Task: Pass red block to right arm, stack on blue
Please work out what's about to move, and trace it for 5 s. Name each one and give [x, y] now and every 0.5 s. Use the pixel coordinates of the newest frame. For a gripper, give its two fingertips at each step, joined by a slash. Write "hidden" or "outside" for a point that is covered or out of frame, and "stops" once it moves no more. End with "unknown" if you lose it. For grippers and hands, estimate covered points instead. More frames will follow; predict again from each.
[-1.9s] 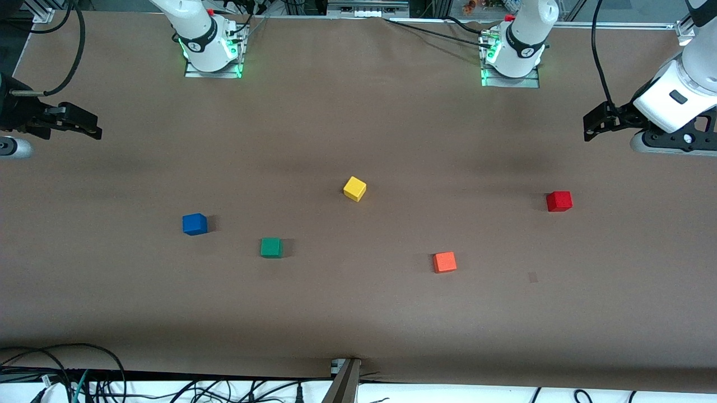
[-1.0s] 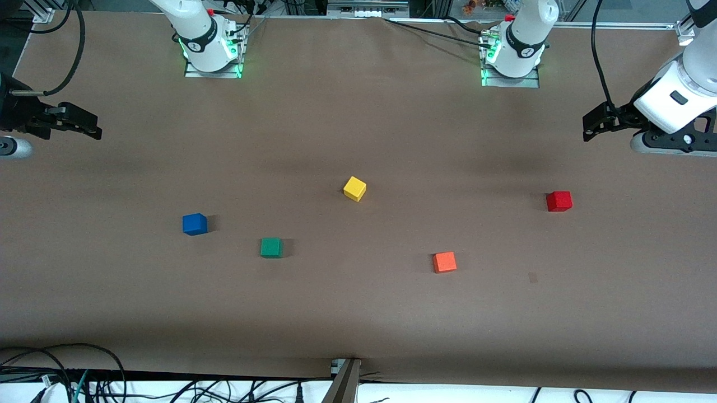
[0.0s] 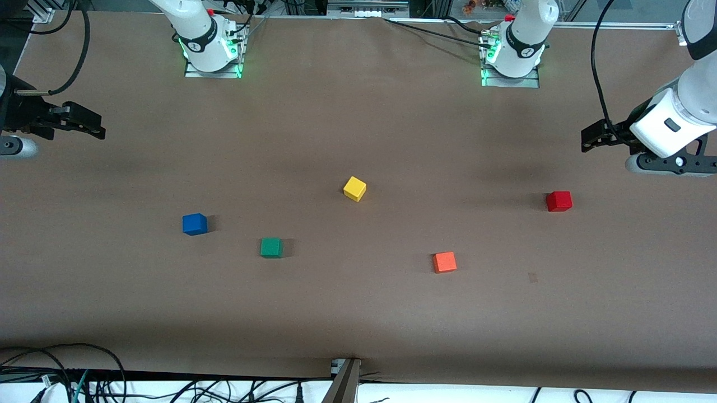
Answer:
red block: [559, 201] [559, 201] [559, 201] [559, 201] [559, 202] [558, 202] [558, 203] [562, 206] [566, 210] [556, 212] [524, 209]
robot's left gripper: [584, 147]/[628, 150] [595, 161]/[636, 162] [585, 193]/[620, 193] [563, 203]/[595, 204] [548, 199]/[577, 200] [547, 196]/[576, 197] [549, 196]/[569, 197] [554, 201]/[571, 203] [566, 208]/[584, 213] [558, 204]/[574, 212] [533, 202]/[544, 215]
robot's right gripper: [55, 136]/[101, 135] [55, 136]/[101, 135] [55, 136]/[101, 135] [55, 136]/[101, 135] [55, 136]/[101, 135] [55, 136]/[101, 135] [54, 136]/[101, 135] [54, 136]/[101, 135] [59, 139]/[105, 139] [64, 143]/[109, 142] [98, 151]/[139, 147]

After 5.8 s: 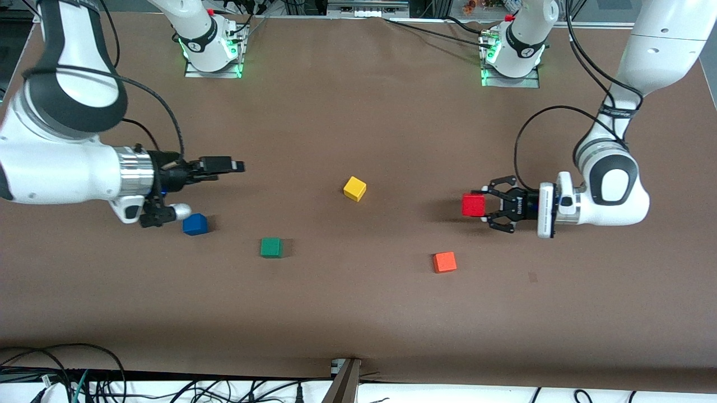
red block: [474, 205] [425, 203] [376, 200] [354, 196] [346, 194] [346, 195] [335, 201] [322, 209] [273, 215] [218, 221] [185, 223]
robot's left gripper: [471, 194]/[471, 214] [414, 194]/[414, 216] [375, 191]/[376, 213] [349, 187]/[352, 209] [341, 185]/[345, 207] [341, 186]/[345, 208] [340, 180]/[345, 210] [345, 174]/[350, 212] [379, 177]/[383, 216] [398, 173]/[400, 209] [421, 164]/[423, 198]
robot's right gripper: [216, 175]/[241, 167] [283, 178]/[300, 176] [308, 178]/[319, 178] [329, 184]/[335, 184] [335, 185]/[342, 185] [340, 186]/[345, 186] [339, 188]/[343, 187] [320, 198]/[325, 198] [266, 209]/[276, 206] [208, 217]/[223, 213] [168, 217]/[186, 212]

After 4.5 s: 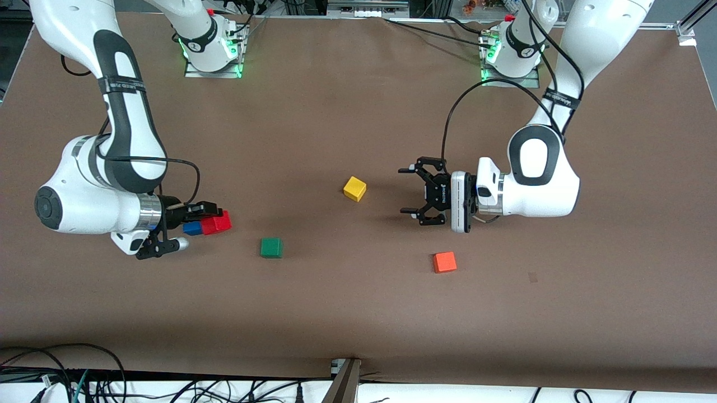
red block: [216, 222] [185, 223] [171, 221] [176, 219] [185, 217] stops
robot's left gripper: [399, 173]/[401, 209] [422, 164]/[425, 198] [463, 153]/[471, 187] [501, 135]/[522, 164] [562, 153]/[596, 175] [598, 163]/[640, 181] [622, 170]/[671, 182] [605, 154]/[656, 159] [601, 145]/[649, 147] [601, 145]/[649, 147] [591, 145]/[638, 148]
robot's right gripper: [206, 217]/[221, 213] [167, 217]/[185, 212] [157, 218]/[176, 214] [165, 215]/[183, 210] [173, 213]/[191, 209] stops

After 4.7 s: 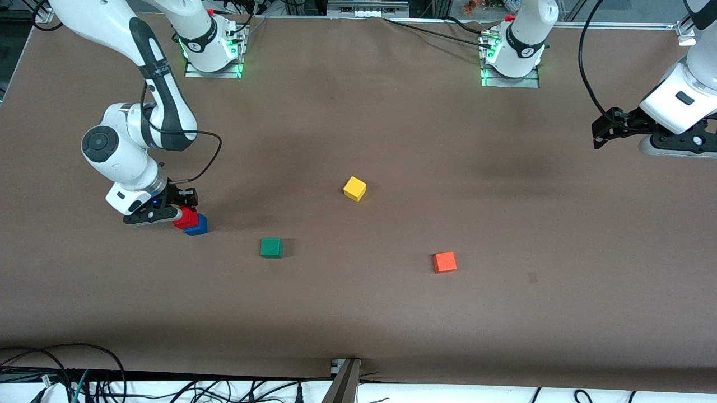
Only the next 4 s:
robot's left gripper: [597, 145]/[645, 148] [591, 145]/[639, 149] [591, 145]/[639, 149] [589, 144]/[637, 149] [587, 145]/[635, 149] [585, 143]/[633, 147] [583, 130]/[631, 134] [586, 126]/[634, 131] [588, 126]/[637, 131]
robot's right gripper: [174, 213]/[192, 210] [173, 214]/[192, 211] [177, 215]/[196, 212] [170, 217]/[199, 214] [153, 213]/[187, 209] [120, 186]/[158, 181] [81, 133]/[125, 126] [49, 113]/[97, 107] [57, 102]/[104, 98]

